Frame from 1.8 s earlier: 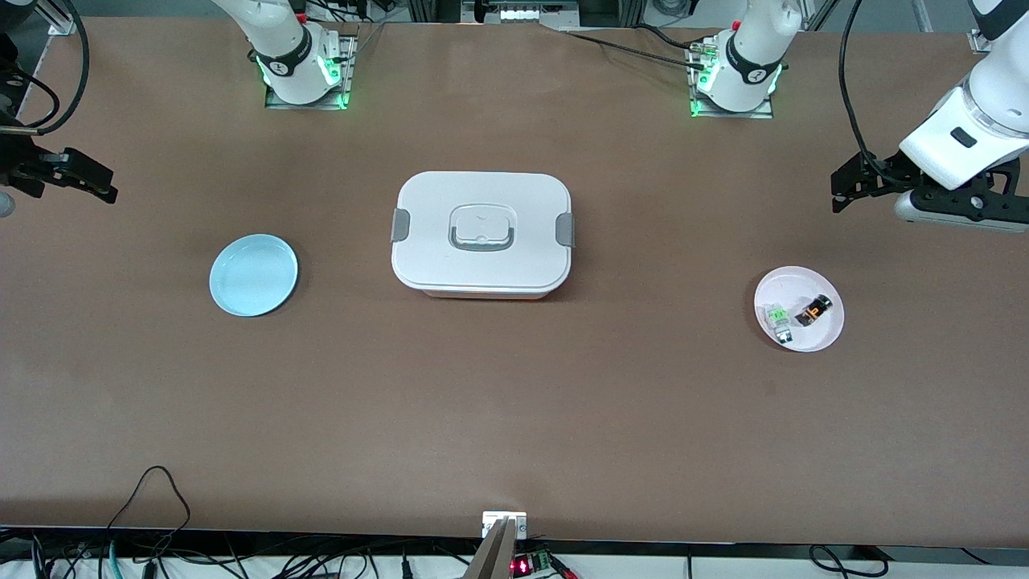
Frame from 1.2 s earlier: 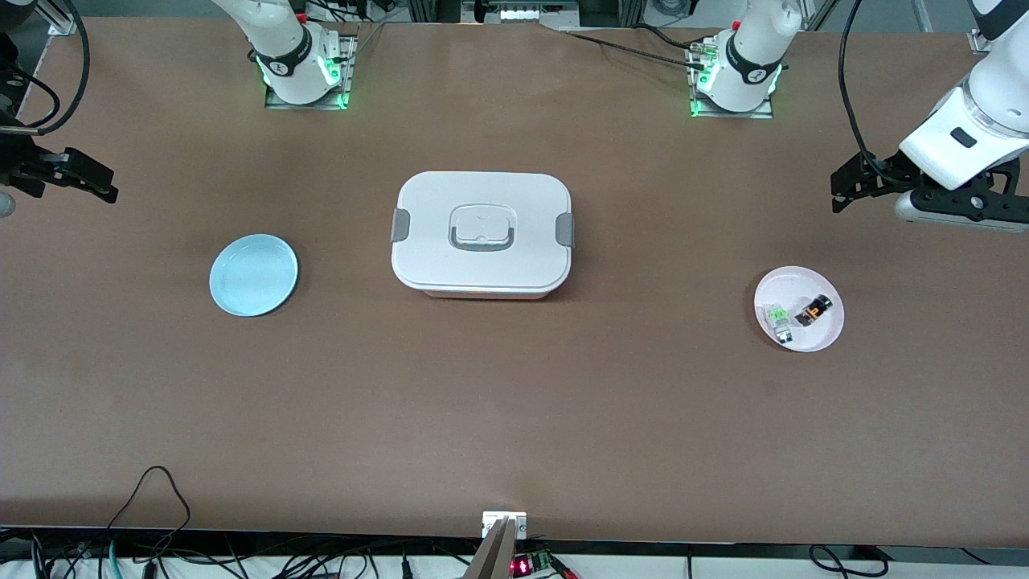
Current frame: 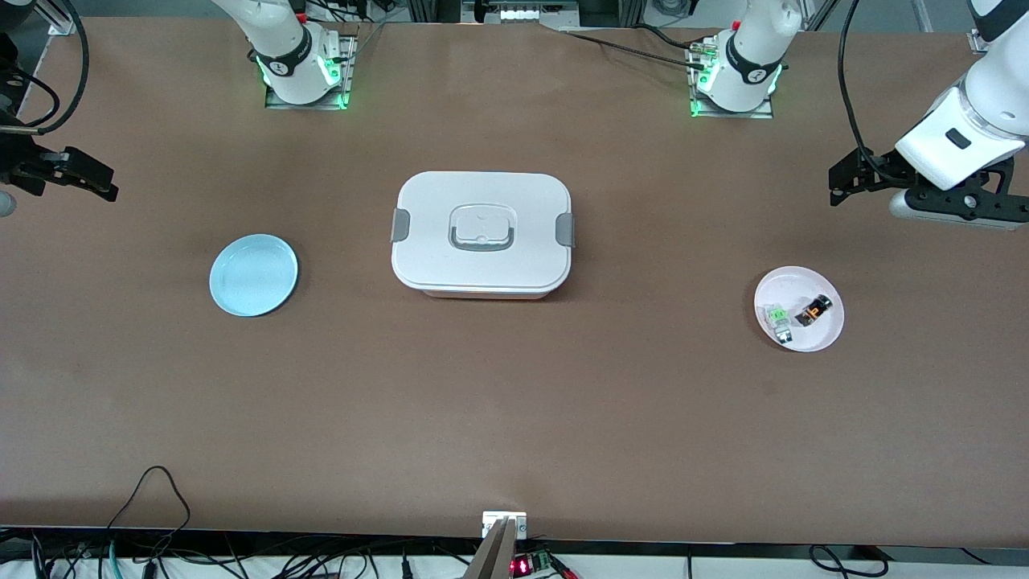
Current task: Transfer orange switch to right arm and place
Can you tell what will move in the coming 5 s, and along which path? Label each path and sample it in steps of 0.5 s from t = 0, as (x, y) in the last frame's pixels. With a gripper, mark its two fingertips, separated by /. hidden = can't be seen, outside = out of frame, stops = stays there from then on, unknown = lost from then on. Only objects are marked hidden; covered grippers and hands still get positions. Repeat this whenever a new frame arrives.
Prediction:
robot's left gripper: (833, 201)/(900, 209) (832, 199)/(898, 207) (831, 209)/(895, 213) (821, 212)/(879, 197) (820, 256)/(871, 237) (822, 262)/(873, 241) (817, 281)/(863, 261) (814, 293)/(859, 272) (807, 302)/(847, 283) (815, 309)/(853, 290) (799, 324)/(834, 306)
robot's right gripper: (45, 189)/(111, 195) (47, 191)/(114, 197) (54, 195)/(119, 201) (79, 206)/(140, 210) (89, 211)/(149, 214) (95, 212)/(155, 215) (109, 209)/(168, 210) stops

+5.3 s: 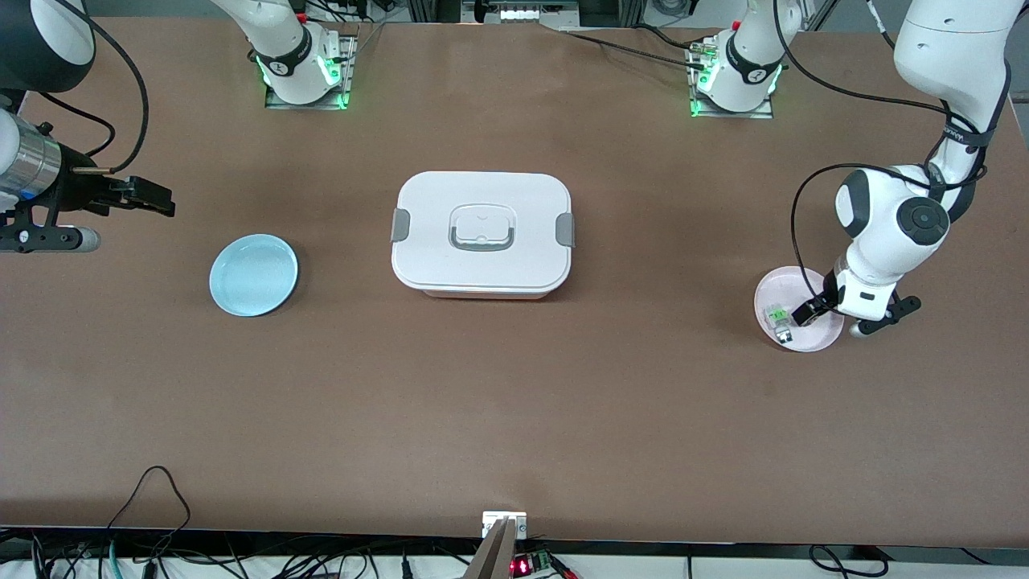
orange and black switch: (814, 310) (814, 310) (815, 311) (817, 311) (821, 311) (825, 303) (791, 289) (724, 267) (654, 229) (594, 184) (547, 180)
robot's left gripper: (798, 323)/(833, 305) (800, 322)/(834, 304) (802, 320)/(828, 305) (804, 322)/(829, 308) (815, 321)/(842, 306) (818, 307)/(852, 295) (783, 293)/(820, 291) (719, 276)/(758, 281) (658, 248)/(693, 258) (574, 175)/(606, 204) (539, 142)/(550, 195)
robot's right gripper: (109, 209)/(168, 210) (109, 209)/(168, 210) (109, 209)/(168, 210) (109, 208)/(169, 210) (111, 210)/(170, 211) (111, 210)/(171, 211) (147, 217)/(203, 214) (226, 238)/(276, 229) (261, 240)/(310, 228) (334, 219)/(363, 221) (354, 220)/(361, 242)

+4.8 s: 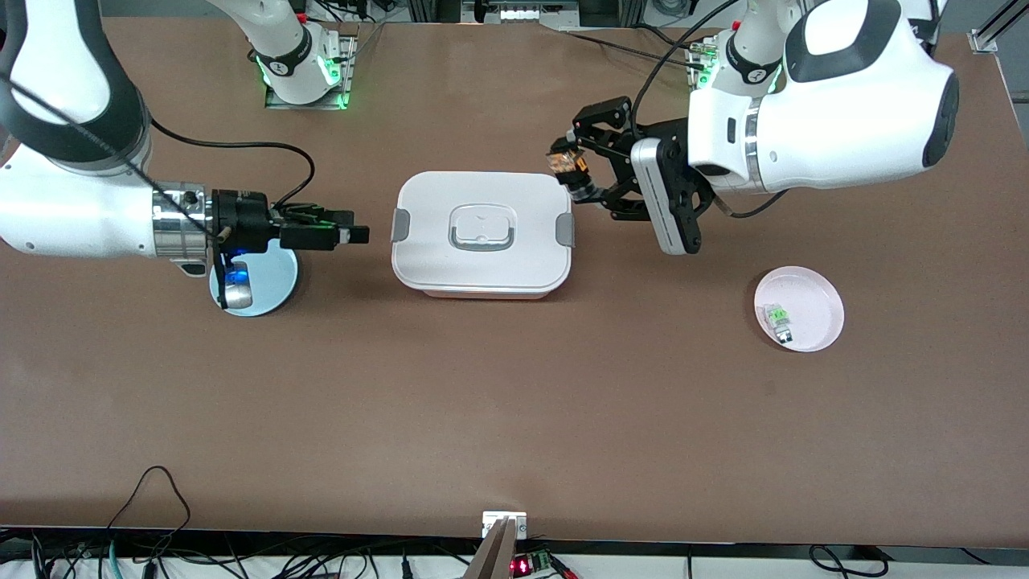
orange and black switch: (571, 172) (505, 194) (438, 216) (426, 220) (424, 220) (425, 221) (426, 224) (426, 223) (424, 222) (421, 222) (412, 229)
robot's left gripper: (552, 147)/(572, 193) (490, 162)/(498, 217) (425, 191)/(435, 243) (409, 195)/(421, 245) (409, 196)/(421, 246) (409, 196)/(421, 247) (410, 199)/(422, 250) (410, 199)/(422, 250) (411, 187)/(426, 253) (424, 180)/(437, 250) (515, 185)/(516, 252)
robot's right gripper: (352, 218)/(367, 233) (362, 220)/(362, 249) (386, 207)/(387, 237) (411, 197)/(415, 224) (419, 204)/(424, 232) (423, 207)/(428, 231) (429, 209)/(431, 220) (430, 210)/(432, 218) (430, 210)/(432, 218) (428, 212)/(430, 218) (416, 221)/(420, 226)

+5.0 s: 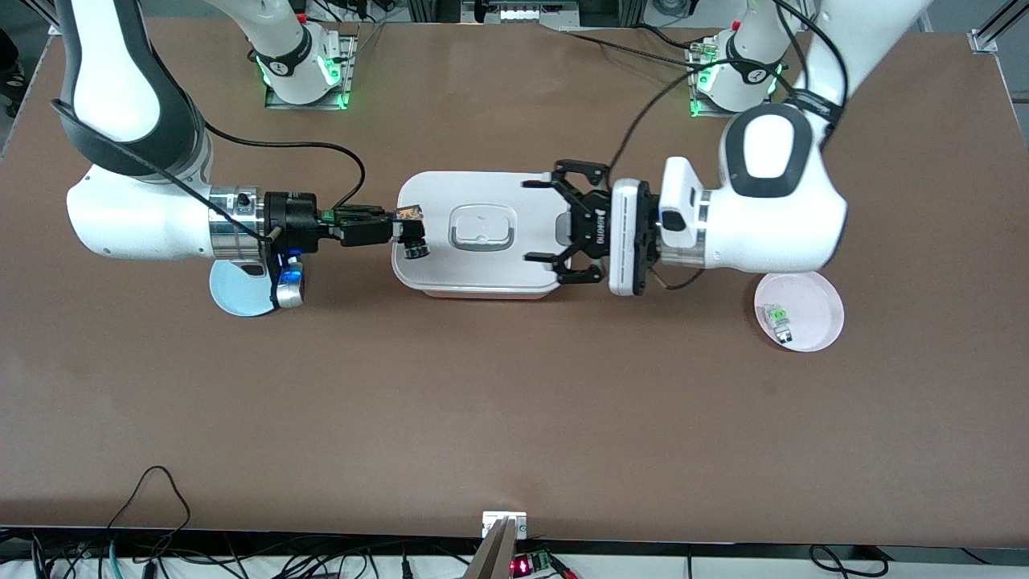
orange and black switch: (412, 230) (383, 239) (346, 251) (308, 263) (288, 266) (270, 268) (252, 270) (250, 273) (250, 277) (252, 280) (260, 281)
robot's left gripper: (524, 185)/(525, 251) (603, 176)/(610, 234) (678, 195)/(706, 246) (740, 208)/(782, 250) (816, 202)/(876, 221) (837, 198)/(900, 207) (848, 201)/(914, 208) (851, 210)/(917, 217) (848, 204)/(914, 211) (842, 199)/(906, 208) (836, 193)/(898, 204)
robot's right gripper: (414, 221)/(419, 227) (380, 233)/(390, 235) (336, 244)/(351, 243) (298, 260)/(314, 255) (252, 273)/(268, 262) (228, 282)/(239, 267) (231, 279)/(239, 263) (235, 279)/(240, 263) (231, 286)/(236, 270) (239, 289)/(243, 274) (246, 292)/(251, 271)

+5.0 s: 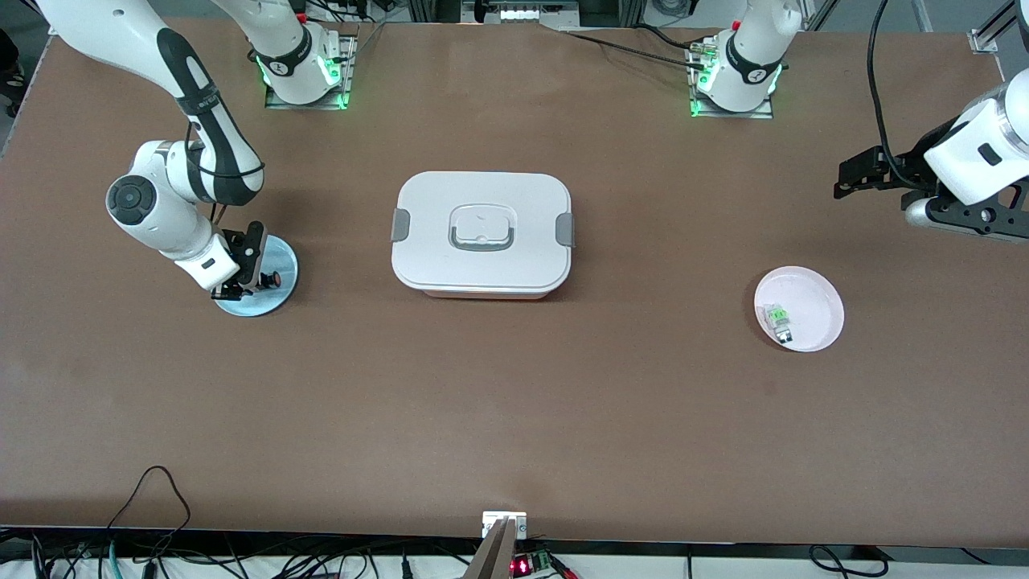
robot's left gripper: (836, 193)/(898, 204) (834, 193)/(895, 205) (834, 189)/(895, 201) (838, 182)/(899, 193) (835, 187)/(894, 198) (836, 178)/(904, 190) (856, 170)/(927, 181) (842, 175)/(912, 187) (820, 193)/(887, 208) (801, 190)/(869, 208) (801, 189)/(868, 207)
robot's right gripper: (245, 293)/(251, 270) (244, 295)/(258, 254) (211, 303)/(238, 260) (208, 299)/(253, 263) (193, 240)/(254, 235) (83, 226)/(145, 238) (69, 225)/(132, 232) (60, 213)/(124, 220) (42, 179)/(109, 186) (49, 157)/(114, 164) (49, 155)/(111, 162)

